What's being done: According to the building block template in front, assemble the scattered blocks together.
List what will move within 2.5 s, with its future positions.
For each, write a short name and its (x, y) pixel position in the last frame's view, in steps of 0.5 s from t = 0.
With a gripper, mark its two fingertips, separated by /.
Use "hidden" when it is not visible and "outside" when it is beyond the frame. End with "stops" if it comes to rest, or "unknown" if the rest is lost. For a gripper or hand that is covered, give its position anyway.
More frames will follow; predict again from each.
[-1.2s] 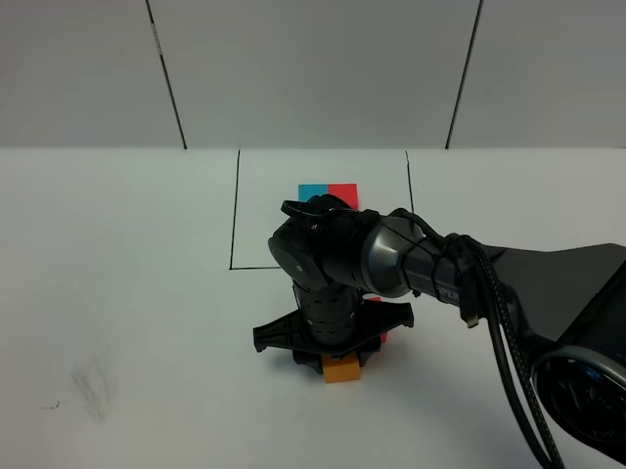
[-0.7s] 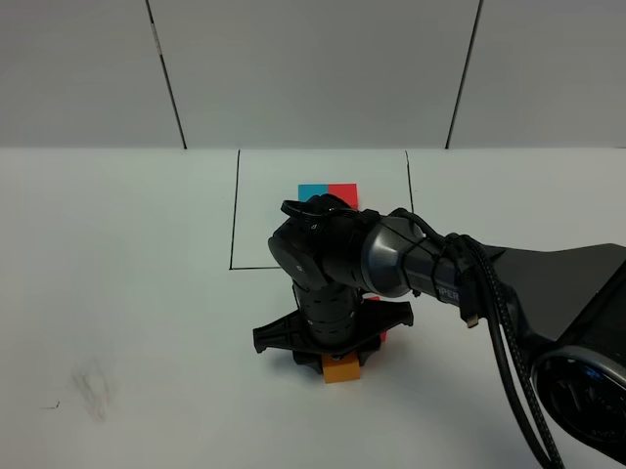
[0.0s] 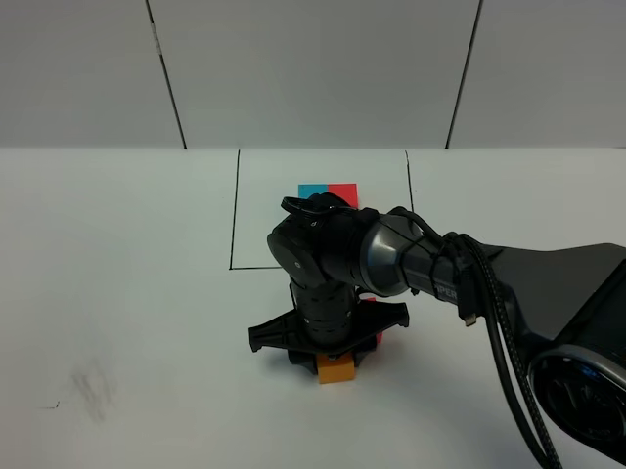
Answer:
black robot gripper: (315, 372)/(357, 365) (278, 346)/(363, 324) (358, 253)/(423, 227) outside outside outside

